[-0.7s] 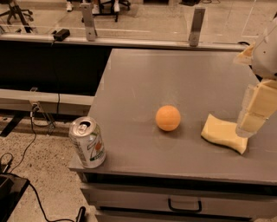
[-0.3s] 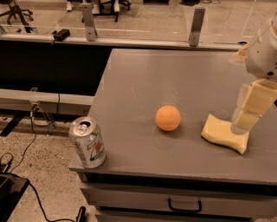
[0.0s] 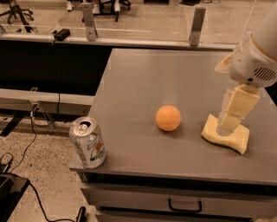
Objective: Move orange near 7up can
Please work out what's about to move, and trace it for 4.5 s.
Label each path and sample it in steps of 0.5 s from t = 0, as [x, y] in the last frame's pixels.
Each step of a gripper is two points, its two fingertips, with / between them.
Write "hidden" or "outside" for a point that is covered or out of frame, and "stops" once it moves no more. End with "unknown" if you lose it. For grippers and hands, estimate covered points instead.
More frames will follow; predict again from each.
orange: [168, 118] [168, 118] [168, 118] [167, 117] [164, 116] [160, 118] [152, 118] [142, 120] [133, 124] [129, 131]
robot gripper: [222, 132]/[216, 69] [204, 138]/[200, 78] [190, 138]/[186, 86] [179, 135]/[176, 95] [169, 127]/[168, 106] [165, 129]/[163, 107] [158, 129]/[156, 107] [148, 131]/[146, 109] [140, 135]/[136, 111] [137, 142]/[131, 115]

